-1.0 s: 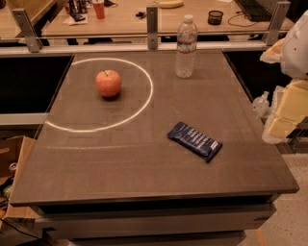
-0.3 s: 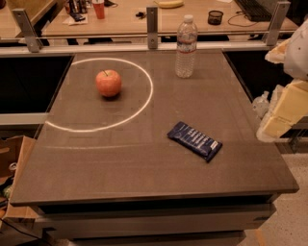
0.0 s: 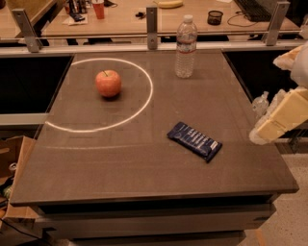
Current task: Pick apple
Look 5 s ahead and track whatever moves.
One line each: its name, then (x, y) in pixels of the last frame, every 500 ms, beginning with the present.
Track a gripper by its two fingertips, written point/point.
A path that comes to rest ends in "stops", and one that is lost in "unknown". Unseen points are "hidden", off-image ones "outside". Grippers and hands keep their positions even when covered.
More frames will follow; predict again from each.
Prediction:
robot gripper: (254, 138)/(276, 62) (240, 136)/(273, 66) (226, 130)/(263, 62) (215, 130)/(252, 66) (203, 129)/(240, 69) (188, 128)/(227, 73) (166, 125)/(208, 78) (148, 122)/(195, 82) (138, 117)/(186, 79) (129, 112)/(173, 76) (120, 107)/(161, 74)

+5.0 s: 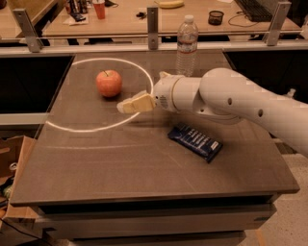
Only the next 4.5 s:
red apple: (109, 84) (109, 84) (109, 84) (109, 84) (109, 84) (107, 84) (103, 84) (105, 80) (109, 73) (115, 68)
robot gripper: (120, 107)/(161, 74) (110, 103)/(150, 71) (102, 99)/(141, 67) (92, 98)/(130, 65) (84, 98)/(122, 66) (86, 95)/(113, 70) (89, 88)/(104, 71) (90, 84)/(106, 67) (95, 75)/(111, 60) (99, 69)/(116, 56)

